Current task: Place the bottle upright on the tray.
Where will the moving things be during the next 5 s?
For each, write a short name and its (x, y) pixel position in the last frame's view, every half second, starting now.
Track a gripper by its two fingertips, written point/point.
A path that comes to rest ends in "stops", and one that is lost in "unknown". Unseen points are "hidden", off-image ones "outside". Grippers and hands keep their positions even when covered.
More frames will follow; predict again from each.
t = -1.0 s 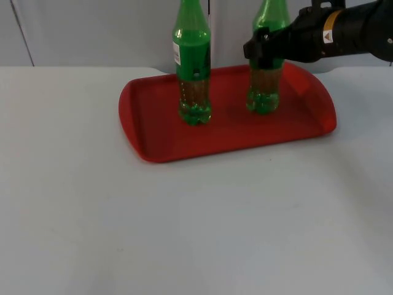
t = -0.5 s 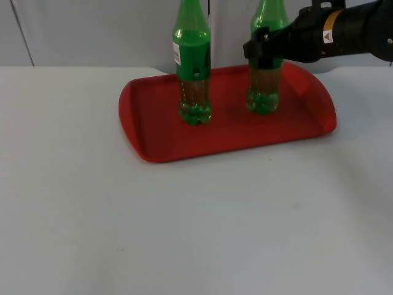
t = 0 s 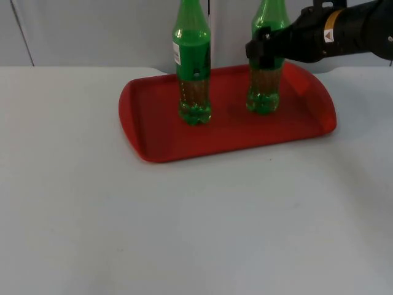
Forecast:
robot's right gripper: (254, 50)/(295, 42) (262, 58)/(306, 50) (258, 100)/(304, 84) (268, 97)/(321, 85) (306, 111)/(365, 104) (384, 51)/outside outside outside stops

